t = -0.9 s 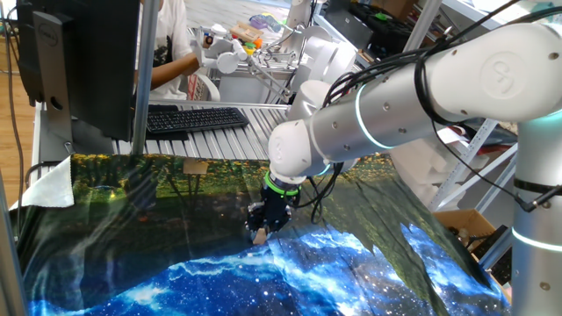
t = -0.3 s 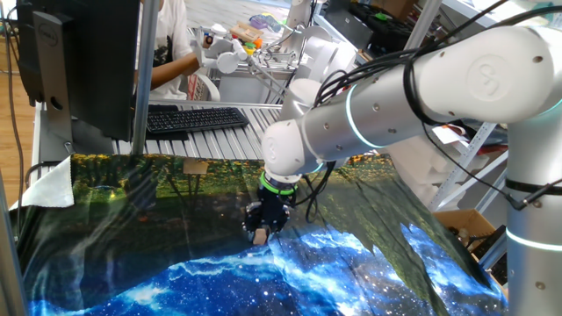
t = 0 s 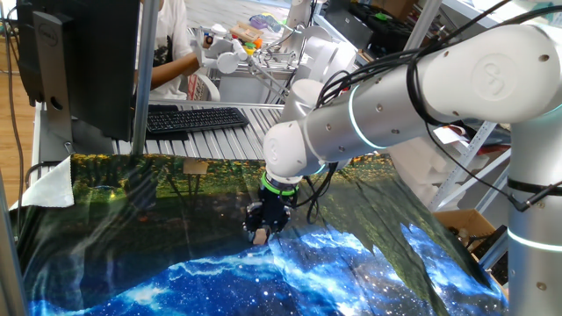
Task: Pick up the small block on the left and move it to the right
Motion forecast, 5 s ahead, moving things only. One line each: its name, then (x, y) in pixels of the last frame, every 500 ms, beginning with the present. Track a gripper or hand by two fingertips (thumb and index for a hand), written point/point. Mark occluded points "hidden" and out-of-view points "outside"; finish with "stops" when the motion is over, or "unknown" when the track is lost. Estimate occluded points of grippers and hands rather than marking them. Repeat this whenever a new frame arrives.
human hand on the left: (210, 45)/(208, 39) (210, 45)/(208, 39) (215, 38)/(213, 32) (218, 32)/(217, 26) (220, 31)/(220, 24) (220, 31)/(220, 24) (220, 31)/(219, 24) (219, 31)/(219, 24) (209, 45)/(230, 56) (210, 73)/(223, 74) (213, 94)/(220, 103)
gripper: (252, 239)/(265, 240) (252, 239)/(265, 239) (258, 233)/(272, 234) (266, 225)/(279, 226) (267, 225)/(280, 226) (273, 225)/(273, 225) stops

